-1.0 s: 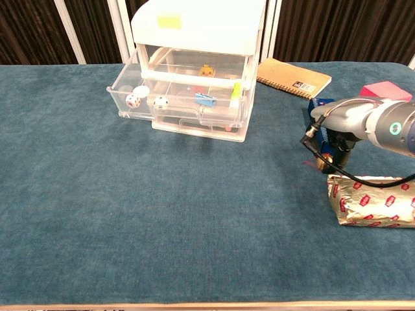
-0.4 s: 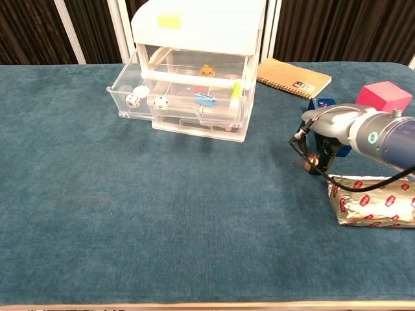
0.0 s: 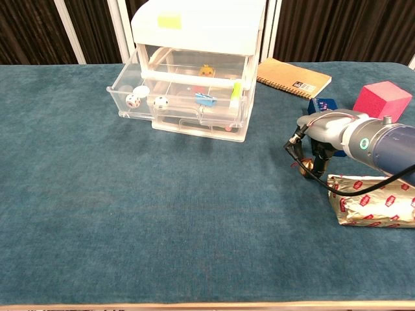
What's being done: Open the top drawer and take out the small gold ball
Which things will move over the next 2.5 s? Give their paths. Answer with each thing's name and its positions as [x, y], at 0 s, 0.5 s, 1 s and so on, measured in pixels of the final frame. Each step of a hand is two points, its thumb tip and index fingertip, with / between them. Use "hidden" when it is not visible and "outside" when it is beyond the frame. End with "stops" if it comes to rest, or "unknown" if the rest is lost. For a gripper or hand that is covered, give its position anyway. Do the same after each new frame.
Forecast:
silver and black robot hand: [311, 176]/[302, 162] [314, 177]/[300, 156] [324, 159]/[309, 138] [384, 100]/[364, 73] outside outside

